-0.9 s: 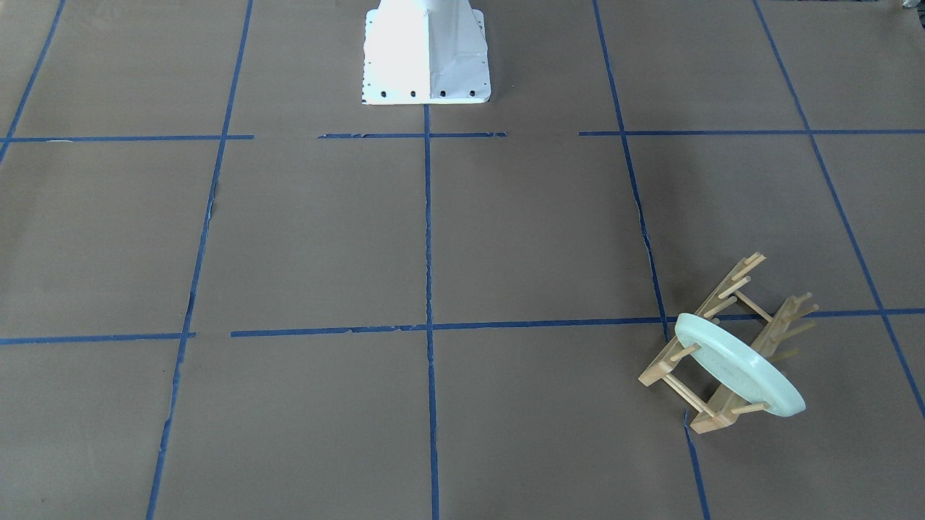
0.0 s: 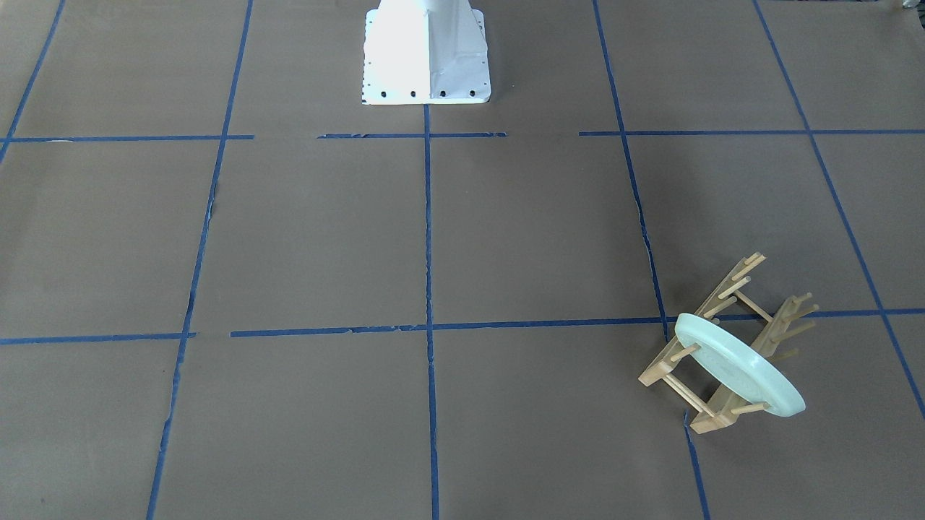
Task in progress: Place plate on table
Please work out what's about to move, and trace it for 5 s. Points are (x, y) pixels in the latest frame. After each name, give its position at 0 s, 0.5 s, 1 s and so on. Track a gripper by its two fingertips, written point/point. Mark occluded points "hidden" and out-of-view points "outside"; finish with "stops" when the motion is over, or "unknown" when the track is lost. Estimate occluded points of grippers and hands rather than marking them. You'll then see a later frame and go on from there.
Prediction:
light green plate: (740, 365) (740, 365) (740, 365) (740, 365) (740, 365) (752, 359) (764, 352) (761, 337) (709, 295) (658, 258) (611, 228)
robot's left gripper: outside outside (895, 333)/(860, 333) (794, 341)/(791, 364) (770, 353)/(771, 379) (772, 372)/(776, 394) (773, 387)/(773, 390) (791, 354)/(791, 355) (725, 312)/(725, 313) (619, 275)/(617, 276) (549, 238)/(547, 239)

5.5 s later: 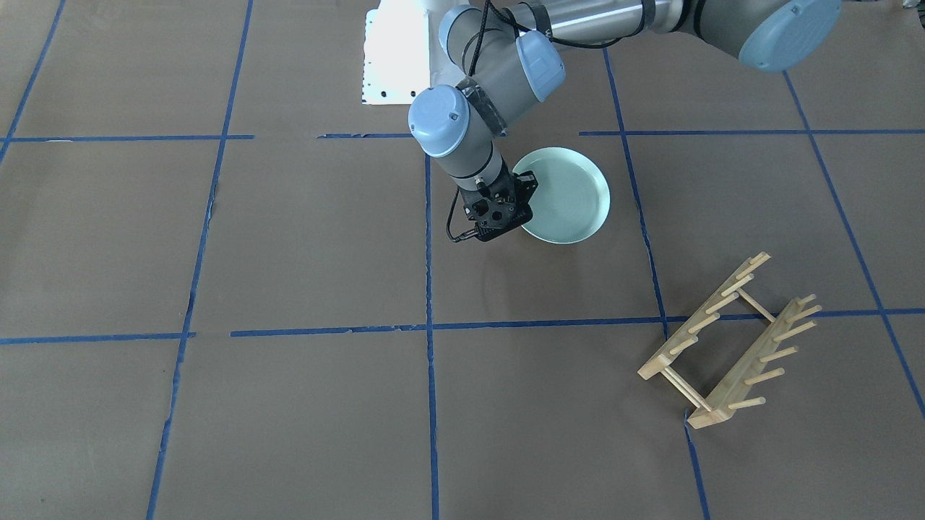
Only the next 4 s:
robot's left gripper: (516, 216)/(515, 217) (516, 221)/(507, 226) (580, 238)/(533, 255) (867, 292)/(782, 294) outside outside outside outside outside

